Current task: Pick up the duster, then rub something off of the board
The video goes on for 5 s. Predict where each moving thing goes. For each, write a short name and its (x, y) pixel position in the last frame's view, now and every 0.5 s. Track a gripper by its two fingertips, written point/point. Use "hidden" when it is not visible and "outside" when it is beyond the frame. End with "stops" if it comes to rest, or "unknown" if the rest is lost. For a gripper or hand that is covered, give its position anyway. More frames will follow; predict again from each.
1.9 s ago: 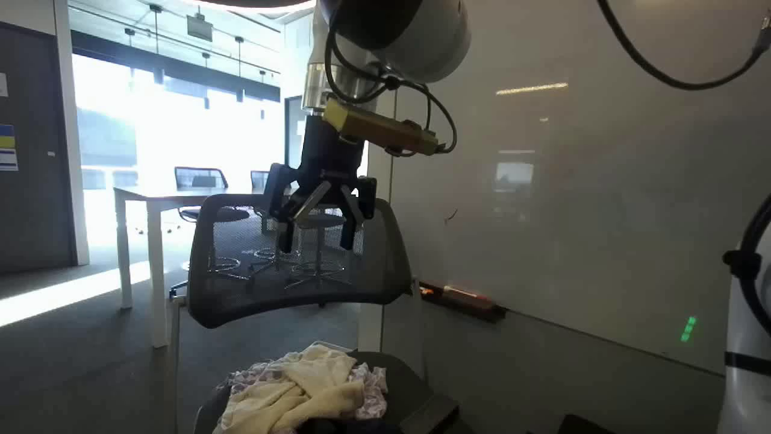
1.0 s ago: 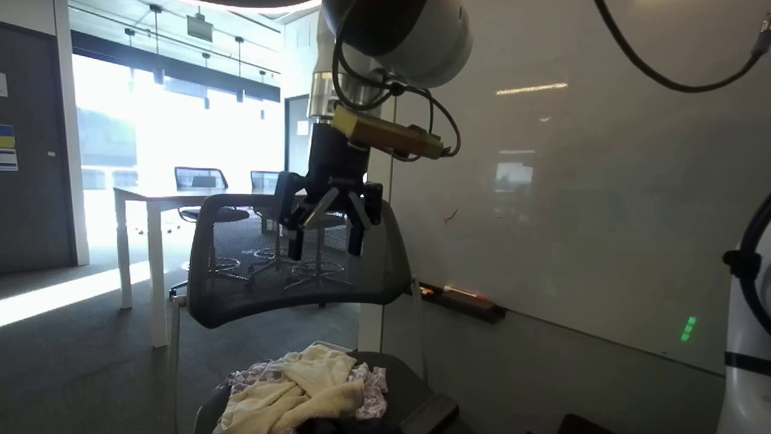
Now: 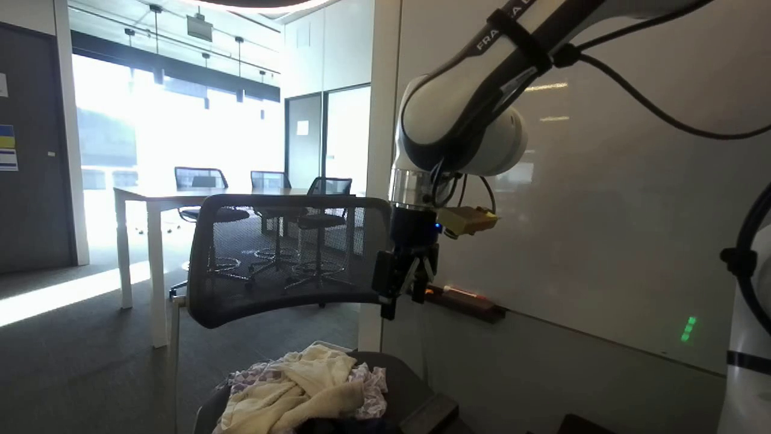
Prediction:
gripper: (417, 301)/(389, 317) (426, 307)/(400, 324) (445, 341)/(432, 369) (454, 377)/(461, 413) (466, 390)/(488, 420) (440, 383)/(464, 410) (432, 396)/(454, 425) (425, 399)/(446, 428) (431, 409)/outside (417, 414)/outside (405, 379)/(424, 415)

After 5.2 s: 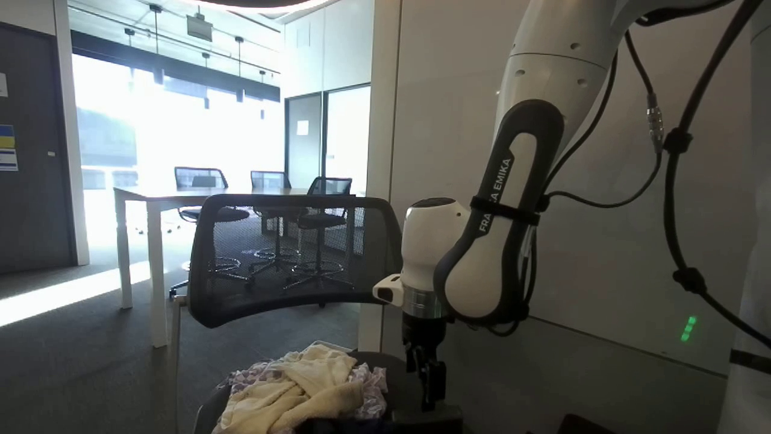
gripper: (410, 372)/(427, 407) (427, 390)/(443, 426) (444, 413)/outside (430, 416)/outside (431, 426)/outside (420, 404)/outside (434, 396)/(429, 423) (448, 394)/(452, 410) (449, 397)/(454, 409) (447, 411)/(453, 425) (446, 414)/(453, 426)

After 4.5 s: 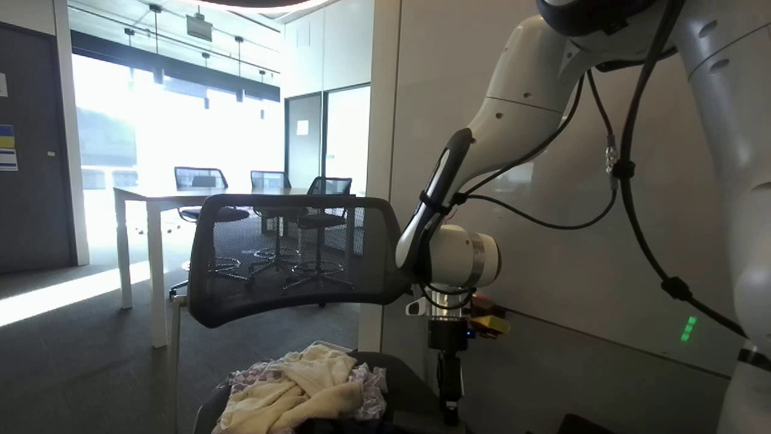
dark rectangular duster: (429, 424) (429, 424) (429, 424) (430, 427) (430, 428) (430, 416) (419, 373) (405, 305) (412, 250) (436, 210) hidden
gripper: (447, 411)/(453, 424) (447, 414)/(453, 426) (441, 419)/(448, 430) (443, 433)/outside (436, 430)/outside (438, 409)/(437, 423) (428, 370)/(426, 389) (417, 295)/(414, 316) (420, 241)/(417, 263) (449, 200)/(442, 222) (471, 178)/(461, 199)

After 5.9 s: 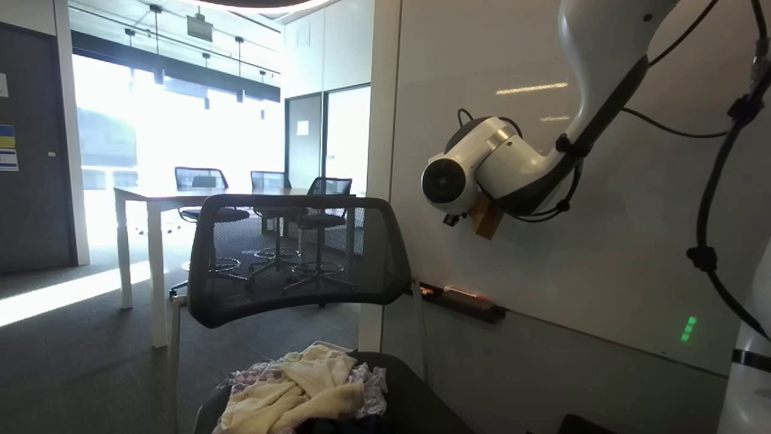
dark rectangular duster: hidden hidden hidden hidden hidden (448, 232) (416, 269) (426, 303) (419, 351) (415, 394) (425, 420)
gripper: (468, 191)/(460, 209) (462, 204)/(453, 222) (461, 221)/(452, 238) (465, 221)/(455, 238) (493, 193)/(480, 211) (457, 228)/(442, 245) (422, 269)/(405, 285) (444, 293)/(428, 306) (436, 333)/(421, 348) (427, 394)/(412, 410) (431, 395)/(410, 416)

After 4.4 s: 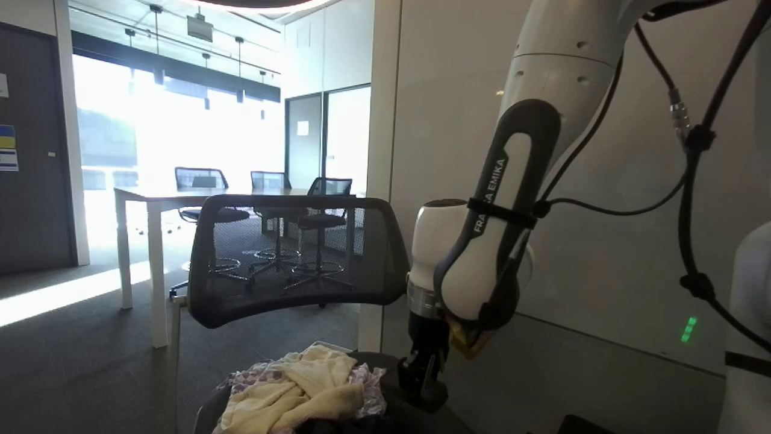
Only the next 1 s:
dark rectangular duster: (413, 389) (423, 415) (425, 420)
gripper: (429, 383)/(414, 399) (429, 400)/(410, 419) (428, 377)/(405, 395)

